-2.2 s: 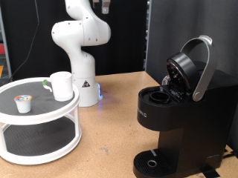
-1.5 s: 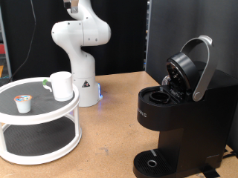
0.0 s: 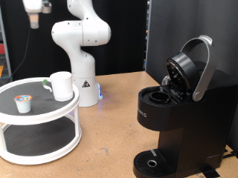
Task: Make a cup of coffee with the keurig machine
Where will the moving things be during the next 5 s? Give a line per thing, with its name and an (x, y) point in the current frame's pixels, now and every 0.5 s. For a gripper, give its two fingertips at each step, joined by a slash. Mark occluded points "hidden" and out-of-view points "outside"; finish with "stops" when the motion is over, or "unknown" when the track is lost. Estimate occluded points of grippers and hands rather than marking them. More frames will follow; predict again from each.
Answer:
white coffee pod with orange rim: (23, 103) (23, 103) (23, 103) (23, 103) (23, 103) (23, 103) (23, 103) (23, 103) (23, 103) (23, 102) (23, 95)
robot gripper: (35, 28)/(35, 22) (21, 35)/(23, 28) (22, 47)/(24, 39) (25, 69)/(27, 59) (24, 79)/(27, 68) (24, 89)/(27, 78) (24, 99)/(26, 87) (24, 103)/(26, 91) (24, 107)/(26, 95) (24, 104)/(25, 95) (24, 95)/(25, 90)

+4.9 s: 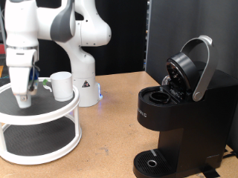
white coffee pod with orange rim: (23, 100) (23, 77) (44, 78) (59, 76) (73, 75) (89, 74) (113, 73) (128, 70) (137, 64) (139, 65) (144, 70)
robot gripper: (24, 100)/(25, 95) (23, 76)/(24, 72) (43, 77)/(43, 73) (58, 74)/(60, 71) (73, 73)/(73, 69) (91, 72)/(88, 68) (115, 71)/(110, 68) (131, 67)/(124, 64) (141, 60)/(133, 58) (142, 62)/(135, 59) (147, 66)/(140, 64)

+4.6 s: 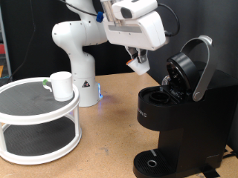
white coffee pod with orange rim: (139, 65) (145, 71) (151, 76) (157, 82) (155, 84) (155, 87) (155, 90) (156, 91) (157, 91) (158, 93) (160, 93)
robot gripper: (143, 62)/(135, 59) (149, 67)/(141, 65) (154, 73)/(147, 70) (160, 79)/(152, 75) (159, 81)/(152, 77) (159, 84)/(152, 80) (159, 87)/(152, 82) (160, 89)/(154, 84) (162, 91)/(154, 85) (167, 98)/(148, 87) (171, 96)/(149, 85)

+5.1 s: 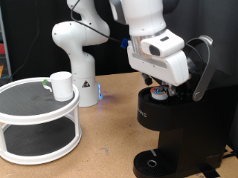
robot gripper: (172, 95)/(149, 84) (166, 85)/(141, 76) (160, 93)/(138, 82) (161, 95)/(138, 84) (161, 97)/(138, 86) (162, 93)/(139, 82) (164, 87)/(141, 77) (164, 84)/(144, 74) (155, 66)/(140, 59) (146, 53)/(131, 49) (164, 45)/(148, 41)

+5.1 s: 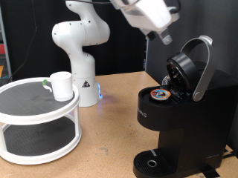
black Keurig lid with silver handle: (191, 69) (191, 69) (191, 69) (191, 69) (191, 69) (187, 69) (177, 74) (171, 82) (169, 89) stops
robot gripper: (168, 43)/(152, 39) (195, 39)/(175, 36) (213, 34)/(192, 32) (214, 33)/(204, 32) (214, 40)/(209, 39) (202, 38)/(197, 37) (178, 44)/(173, 43) (157, 59)/(152, 57) (143, 85)/(139, 82) (141, 94)/(137, 91) (142, 81)/(137, 79)

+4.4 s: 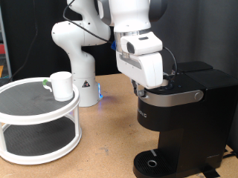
robot gripper: (141, 96)/(137, 94) (141, 84)/(137, 82) (142, 71)/(138, 69) (142, 61)/(138, 60) (139, 60)/(136, 59) (129, 62)/(126, 60) (117, 60)/(116, 59) (102, 56)/(101, 54) (86, 52)/(86, 50) (77, 51)/(77, 50) (68, 51)/(69, 49)

